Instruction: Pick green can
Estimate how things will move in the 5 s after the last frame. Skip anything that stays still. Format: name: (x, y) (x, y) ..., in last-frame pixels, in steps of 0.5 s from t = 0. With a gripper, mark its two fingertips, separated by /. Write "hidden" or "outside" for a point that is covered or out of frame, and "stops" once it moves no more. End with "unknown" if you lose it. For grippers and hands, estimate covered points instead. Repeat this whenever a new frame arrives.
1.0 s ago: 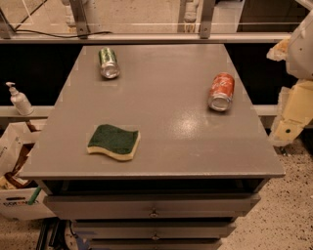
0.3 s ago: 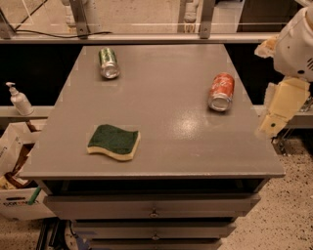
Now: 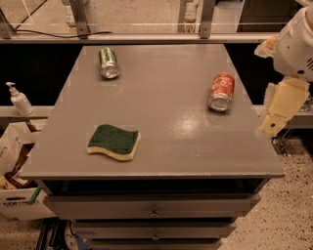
robot gripper: (260, 134)/(256, 52) (231, 124)/(238, 50) (194, 111)/(209, 48) (169, 103)/(190, 47) (160, 99)/(183, 44) (138, 92)/(164, 43) (116, 86)/(144, 42) (106, 81)/(134, 42) (95, 77)/(124, 41) (90, 76)/(118, 44) (86, 79)/(112, 48)

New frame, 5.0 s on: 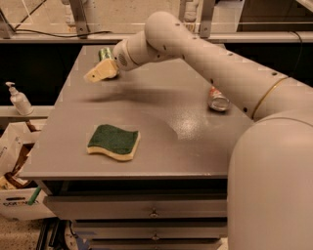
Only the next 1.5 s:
robot gripper: (86, 79)/(112, 48) (90, 76)/(111, 51) (95, 73)/(110, 54) (98, 71)/(109, 56)

